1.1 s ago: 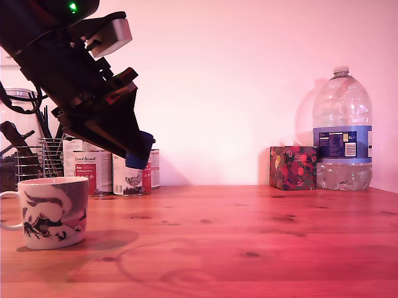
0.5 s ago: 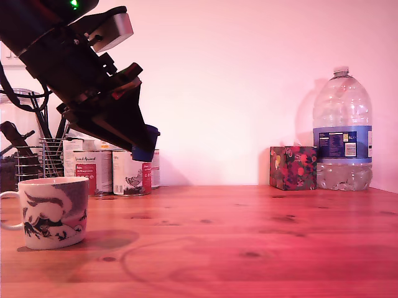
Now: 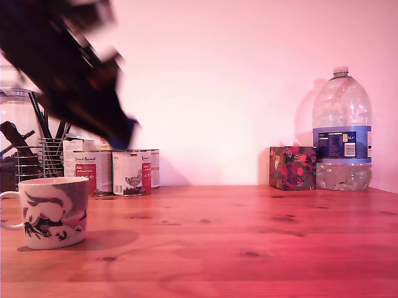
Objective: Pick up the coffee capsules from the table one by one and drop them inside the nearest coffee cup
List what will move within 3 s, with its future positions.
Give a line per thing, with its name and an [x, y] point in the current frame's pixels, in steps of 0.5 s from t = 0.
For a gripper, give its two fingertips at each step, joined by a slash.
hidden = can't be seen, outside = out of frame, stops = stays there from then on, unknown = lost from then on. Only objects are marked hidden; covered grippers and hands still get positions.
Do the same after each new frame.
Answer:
blue coffee capsule: [123, 133] [65, 127] [37, 144] [54, 147] [49, 158] hidden hidden
gripper: [111, 141]/[122, 140] [29, 144]/[43, 143] [28, 157]/[42, 157] [47, 156]/[60, 155] [40, 169]/[53, 168] [30, 169]/[65, 167] [44, 121]/[49, 120]

